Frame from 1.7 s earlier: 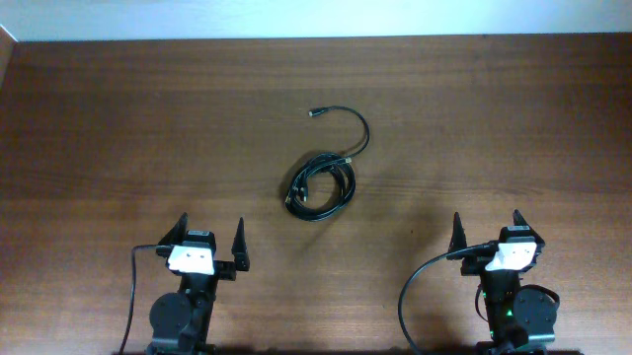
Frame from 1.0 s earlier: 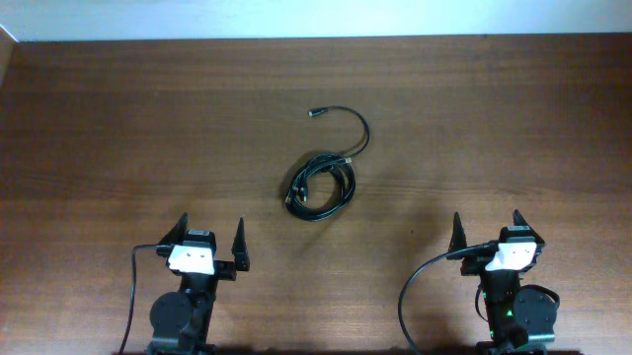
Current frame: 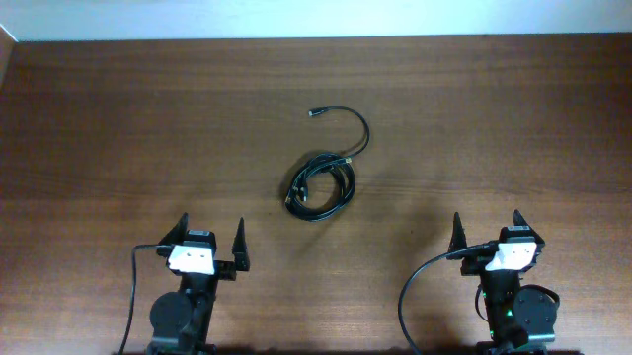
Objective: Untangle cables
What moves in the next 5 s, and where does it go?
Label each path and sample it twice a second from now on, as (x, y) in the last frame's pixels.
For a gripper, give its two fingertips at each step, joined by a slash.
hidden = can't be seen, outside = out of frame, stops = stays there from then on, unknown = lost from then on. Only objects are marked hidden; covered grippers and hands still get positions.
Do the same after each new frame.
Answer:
thick black cable: (329, 173) (329, 173) (329, 173) (329, 173) (329, 173) (329, 173) (320, 183) (310, 195) (306, 200) (312, 199) (316, 198)
black cable with silver plug: (322, 185) (322, 185) (322, 185) (322, 185) (322, 185) (322, 185) (316, 197) (309, 211) (307, 218) (315, 217) (319, 215)
thin black cable: (320, 188) (320, 188) (320, 188) (320, 188) (320, 188) (320, 188) (314, 201) (308, 215) (307, 221) (315, 220) (319, 218)
robot's left gripper: (189, 214)/(241, 219) (215, 211)/(265, 225) (264, 207)/(300, 211) (278, 159)/(316, 185) (293, 147)/(320, 167) (303, 158)/(321, 172) (304, 175)/(305, 175) (289, 196)/(293, 197) (311, 204)/(347, 213) (349, 211)/(349, 211) (315, 176)/(354, 179)
robot's right gripper: (458, 214)/(512, 211) (458, 214)/(512, 212) (458, 214)/(512, 212) (458, 214)/(512, 212) (458, 214)/(512, 212) (458, 214)/(512, 212) (458, 214)/(512, 212) (437, 220)/(486, 210) (403, 253)/(424, 235) (400, 258)/(420, 239) (391, 284)/(402, 258)

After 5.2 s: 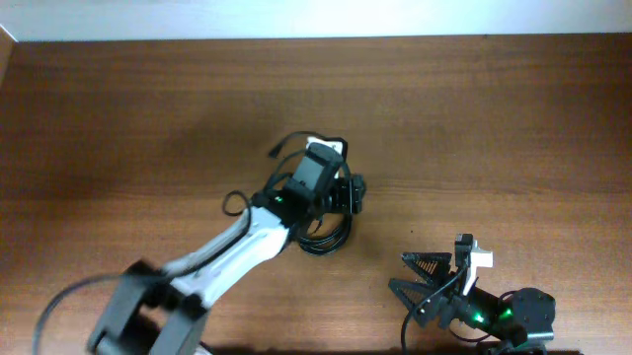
thick black cable: (316, 198) (318, 187) (311, 175) (336, 182) (361, 204) (364, 204) (356, 199) (342, 199) (353, 202) (327, 190) (251, 153)
black cable with silver plug: (318, 215) (322, 203) (308, 190) (330, 198) (353, 221) (356, 222) (350, 217) (337, 216) (349, 218) (332, 212) (269, 172)
thin black cable: (318, 218) (320, 204) (304, 207) (326, 213) (351, 232) (354, 231) (348, 226) (336, 225) (347, 226) (340, 223) (352, 196)
robot's left gripper: (334, 184)/(364, 186) (354, 203)/(354, 203) (324, 190)/(324, 190) (339, 204)/(339, 204) (366, 231)/(366, 231) (366, 233)/(366, 233) (361, 219)/(361, 219) (353, 219)/(353, 219) (369, 238)/(369, 238) (315, 176)/(315, 176) (218, 109)/(218, 109)
robot's right gripper: (391, 282)/(404, 257) (391, 281)/(404, 256) (396, 269)/(405, 256) (407, 235)/(415, 241) (400, 196)/(405, 202) (379, 194)/(376, 199) (376, 197)/(375, 201) (373, 201)/(374, 204) (374, 202)/(375, 204) (378, 221)/(378, 221) (437, 196)/(438, 196)

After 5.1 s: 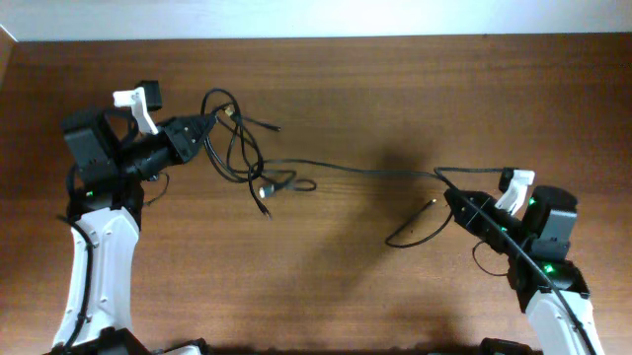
thick black cable: (234, 144) (259, 147) (285, 150) (310, 153) (312, 145) (331, 200) (319, 216) (303, 228) (298, 232) (336, 204) (357, 167)
black cable with silver plug: (255, 163) (276, 169) (297, 175) (318, 181) (324, 193) (402, 211) (373, 249) (357, 264) (354, 264) (352, 248) (341, 234)
thin black cable: (355, 189) (355, 197) (355, 204) (355, 212) (354, 219) (425, 225) (400, 246) (386, 255) (383, 255) stops
robot's left gripper: (213, 119)/(213, 119) (298, 156)/(298, 156) (321, 144)/(321, 144) (308, 124)/(308, 124) (306, 117)/(306, 117) (297, 181)/(297, 181) (271, 198)/(272, 198) (265, 169)/(303, 175) (323, 227)/(337, 219) (347, 196)/(347, 196) (343, 141)/(343, 141)
robot's right gripper: (449, 194)/(449, 194) (407, 200)/(421, 202) (332, 181)/(345, 179) (334, 183)/(341, 178) (316, 203)/(317, 203) (417, 205)/(417, 205) (422, 201)/(425, 201) (416, 196)/(442, 201) (407, 210)/(438, 219) (391, 196)/(416, 192) (365, 218)/(395, 203)

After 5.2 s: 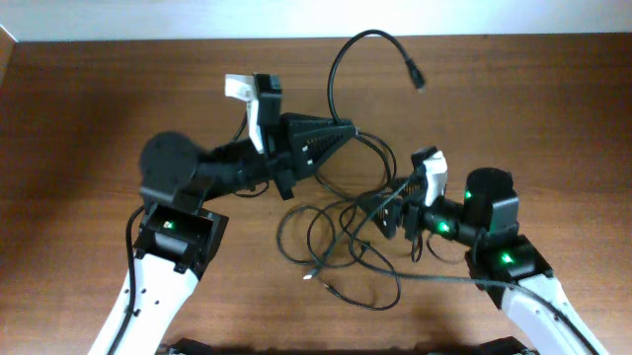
thick black cable: (361, 150) (340, 143) (319, 137) (312, 130) (323, 121) (319, 130) (300, 187) (254, 191) (231, 213) (233, 240) (242, 264)
black cable with silver plug: (334, 230) (336, 217) (339, 204) (342, 185) (345, 170) stops
thin black cable: (380, 250) (378, 249) (376, 248) (375, 242) (376, 232) stops
robot's left gripper: (350, 127)/(350, 127) (300, 111)/(300, 111) (285, 97)/(285, 97) (252, 108)/(252, 108) (255, 132)/(255, 132) (277, 145)/(277, 145) (234, 169)/(260, 174) (170, 194)/(211, 175) (120, 222)/(151, 187) (142, 213)/(166, 179) (193, 155)/(231, 142)
robot's right gripper: (361, 202)/(388, 183) (379, 133)/(379, 132) (322, 193)/(346, 181) (375, 113)/(376, 113) (402, 53)/(402, 52) outside (288, 112)/(288, 112) (282, 12)/(282, 12) (228, 181)/(228, 181) (255, 127)/(294, 107) (413, 93)/(476, 72)

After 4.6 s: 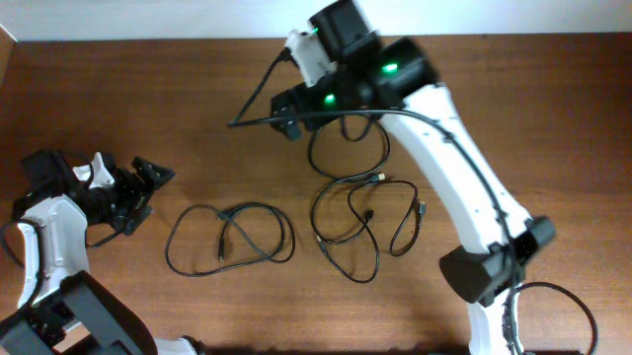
thick black cable: (233, 240) (245, 270) (247, 276) (251, 202) (109, 75) (107, 81) stops
thin black cable: (376, 231) (376, 231) (376, 231) (376, 231) (376, 231) (376, 231) (376, 231) (376, 231) (376, 231) (386, 208) hidden
robot's left gripper: (151, 208)/(172, 174) (215, 153)/(261, 155) (237, 186)/(262, 207) (242, 191)/(242, 191) (12, 75)/(12, 75) (69, 148)/(103, 119) (273, 131)/(317, 125) (352, 212)/(401, 224) (361, 241)/(409, 241) (390, 222)/(390, 222) (301, 122)/(301, 122)
robot's right gripper: (273, 121)/(315, 99) (437, 98)/(506, 75) (442, 99)/(513, 76) (440, 98)/(511, 75) (430, 91)/(497, 70) (419, 87)/(482, 70) (491, 142)/(575, 113) (594, 286)/outside (590, 279)/outside (547, 253)/outside (546, 256)/outside

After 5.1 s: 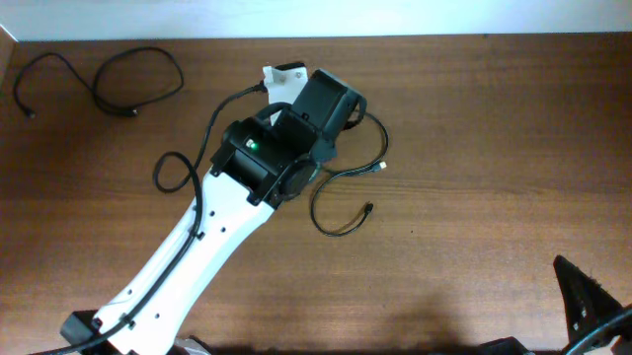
thin black cable: hidden (244, 169) (262, 166) (264, 167) (265, 165) (266, 166) (268, 171) (271, 176) (271, 176) (267, 173) (248, 160)
robot's left gripper: (298, 128)/(298, 128) (237, 162)/(237, 162) (252, 143)/(252, 142) (264, 170)/(291, 164) (262, 159)/(302, 163) (279, 143)/(317, 159) (269, 148)/(303, 173) (285, 161)/(319, 181) (281, 164)/(320, 177) (284, 167)/(324, 177) (301, 167)/(301, 167)

